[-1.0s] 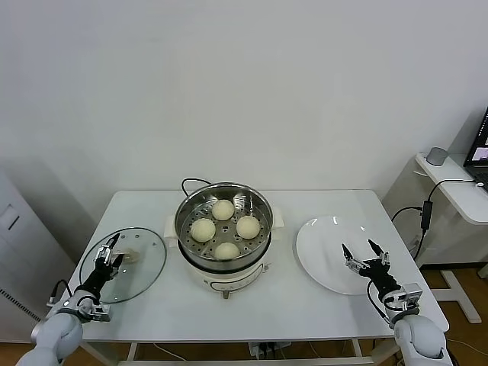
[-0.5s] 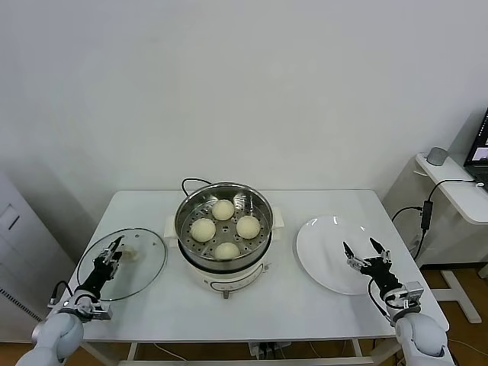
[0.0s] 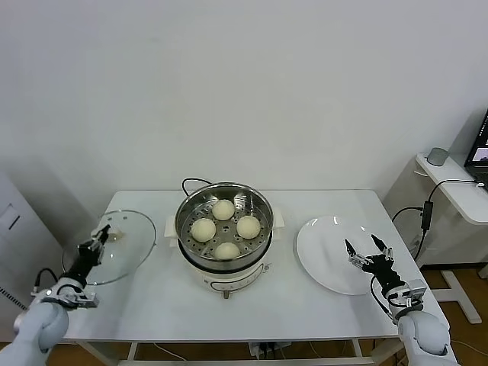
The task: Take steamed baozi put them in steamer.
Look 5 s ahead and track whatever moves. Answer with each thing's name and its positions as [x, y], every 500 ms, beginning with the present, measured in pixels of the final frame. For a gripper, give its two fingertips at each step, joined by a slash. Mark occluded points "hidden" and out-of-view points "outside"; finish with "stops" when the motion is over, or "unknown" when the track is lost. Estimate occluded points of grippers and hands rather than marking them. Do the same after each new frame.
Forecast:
glass lid with white handle: [109, 247] [122, 222] [134, 197] [170, 202] [199, 210] [217, 215] [224, 220] stops
robot's left gripper: [109, 228]/[110, 229] [103, 193]/[104, 194] [130, 174]/[130, 175] [169, 177]/[169, 179] [198, 184]/[198, 186] [217, 189]/[217, 190] [225, 195]/[225, 196] [224, 197]/[224, 198] [219, 194]/[222, 204] [217, 187]/[234, 213] [156, 166]/[187, 177]

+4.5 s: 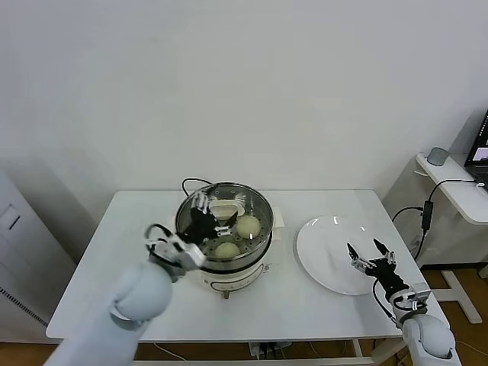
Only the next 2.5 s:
robot's left gripper: [217, 187]/[234, 213] [156, 166]/[187, 177] [117, 196]/[146, 197] [107, 216]/[134, 214] [109, 223]/[136, 222] [109, 228]/[137, 227]

